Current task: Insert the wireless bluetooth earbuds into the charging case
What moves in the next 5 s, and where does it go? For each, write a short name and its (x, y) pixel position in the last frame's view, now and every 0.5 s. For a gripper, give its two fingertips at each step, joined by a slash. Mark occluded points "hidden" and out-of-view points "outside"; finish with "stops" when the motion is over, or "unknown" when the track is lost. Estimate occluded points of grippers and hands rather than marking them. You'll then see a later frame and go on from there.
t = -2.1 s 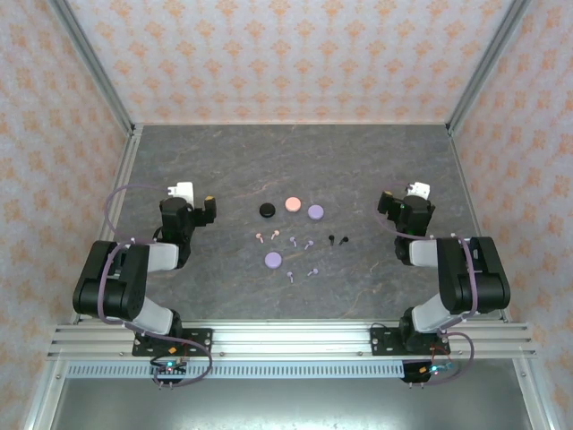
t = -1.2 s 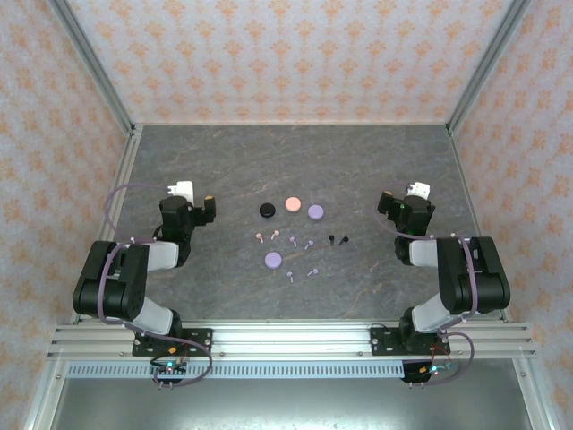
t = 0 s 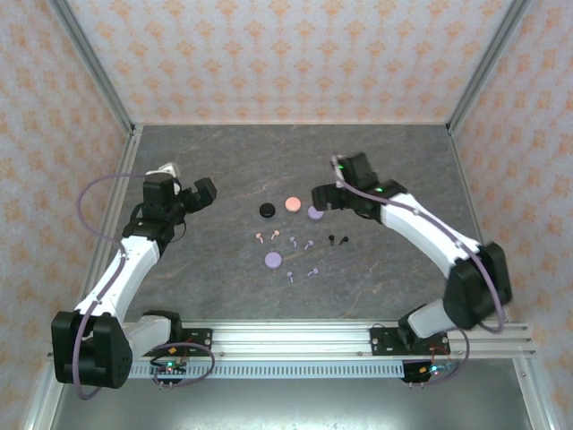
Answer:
black charging case: (267, 210) (267, 210) (267, 210) (267, 210) hidden hidden (273, 170) (272, 173) (269, 177) stops
robot's left gripper: (180, 197)/(208, 185) (174, 203)/(203, 190) (173, 205)/(202, 192) (173, 205)/(202, 192) (173, 205)/(202, 192) (174, 200)/(203, 189) (210, 178)/(230, 175) (246, 179)/(259, 180) (256, 180)/(266, 180) (260, 181)/(267, 181) (263, 182)/(267, 182)
robot's right gripper: (319, 197)/(348, 191) (264, 211)/(283, 194) (256, 215)/(271, 199) (260, 220)/(273, 205) (263, 219)/(271, 209) (267, 209)/(275, 199) (272, 181)/(281, 169) (267, 182)/(274, 169) (265, 184)/(272, 171) stops

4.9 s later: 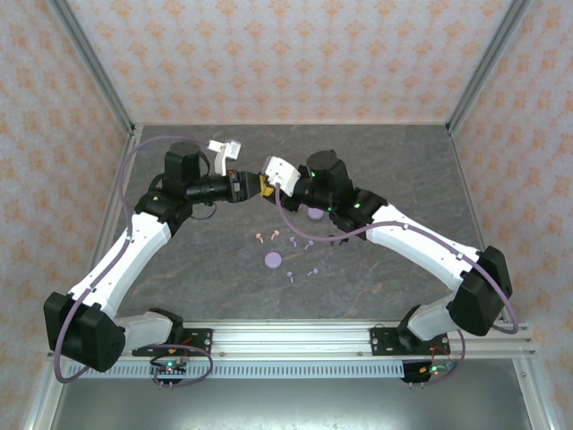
black charging case: (269, 177) (264, 185) (258, 192) (258, 198) (261, 200) (261, 202) (261, 204) stops
robot's left gripper: (262, 181)/(267, 182) (262, 181)/(266, 182) (252, 195)/(255, 198) (255, 200)/(258, 204) (258, 203)/(260, 207) (259, 204)/(261, 209) (259, 202)/(264, 213) (260, 202)/(265, 212) (262, 207)/(264, 211) stops
robot's right gripper: (263, 187)/(269, 173) (261, 196)/(274, 171) (278, 195)/(294, 171) (271, 204)/(276, 184) (264, 210)/(265, 197) (266, 207)/(266, 202) (267, 208)/(267, 203) (267, 207)/(267, 203) (267, 210)/(269, 197) (268, 205)/(272, 189) (266, 192)/(272, 177)

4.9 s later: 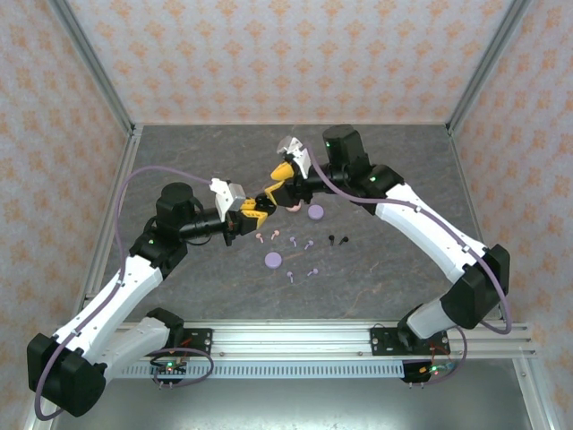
robot's left gripper: (264, 209)/(265, 213) (264, 209)/(266, 213) (271, 213)/(273, 217) (271, 214)/(273, 218) (271, 215)/(273, 219) (271, 215)/(272, 219) (271, 210)/(273, 214) (274, 203)/(276, 207) stops
robot's right gripper: (267, 192)/(272, 178) (276, 182)/(285, 170) (325, 212)/(336, 211) (328, 233)/(338, 232) (328, 236)/(336, 235) (329, 237)/(335, 237) (324, 214)/(328, 214) (297, 190)/(300, 189) (276, 192)/(279, 190) (275, 192)/(278, 190) (274, 187)/(277, 184)

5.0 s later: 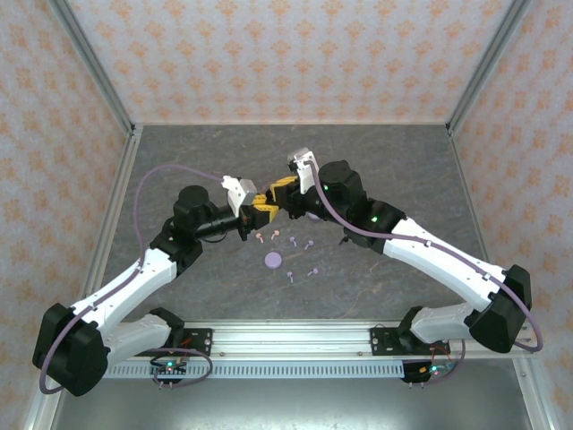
robot's right gripper: (274, 187)/(277, 184) (274, 190)/(278, 188) (271, 196)/(275, 193) (270, 186)/(283, 178) (329, 197)/(344, 198) (340, 236)/(353, 238) (339, 236)/(352, 238) (342, 237)/(350, 239) (340, 226)/(345, 227) (310, 188)/(315, 188) (284, 181)/(288, 179)

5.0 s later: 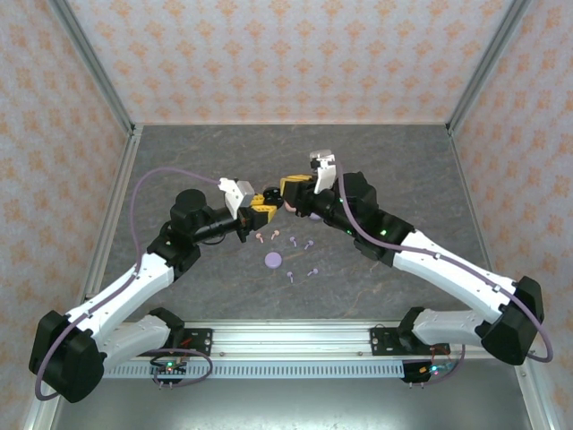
black charging case: (273, 198) (273, 198) (273, 198) (273, 198) (273, 197) (272, 198) (271, 200) (271, 201) (259, 185) (260, 185) (263, 195)
robot's left gripper: (272, 203)/(274, 206) (272, 203)/(274, 206) (272, 202)/(274, 206) (272, 202)/(274, 206) (272, 202)/(274, 205) (273, 203)/(275, 206) (273, 203)/(275, 206) (273, 203)/(275, 206) (256, 185)/(259, 187) (260, 189)/(263, 189) (263, 198)/(266, 198)
robot's right gripper: (283, 181)/(288, 179) (275, 188)/(279, 186) (275, 192)/(279, 190) (271, 193)/(281, 189) (281, 179)/(302, 173) (266, 200)/(279, 195) (264, 197)/(275, 191) (278, 190)/(292, 182) (322, 188)/(349, 191) (330, 185)/(356, 193) (330, 188)/(358, 195)

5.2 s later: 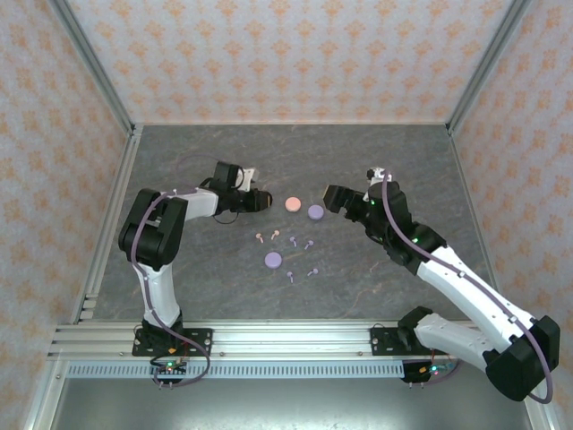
robot's left gripper: (263, 203)/(268, 202) (253, 197)/(268, 197) (214, 178)/(241, 175) (169, 185)/(201, 177) (164, 190)/(196, 180) (163, 191)/(196, 181) (163, 190)/(196, 181) (179, 172)/(209, 170) (233, 176)/(250, 185) (261, 182)/(270, 189) (267, 184)/(273, 188)
robot's right gripper: (331, 190)/(360, 197) (329, 195)/(361, 199) (289, 234)/(316, 224) (274, 263)/(289, 241) (273, 266)/(281, 245) (274, 269)/(280, 252) (273, 266)/(278, 254) (280, 212)/(287, 199) (278, 190)/(285, 176) (277, 189)/(283, 175) (274, 191)/(280, 177)

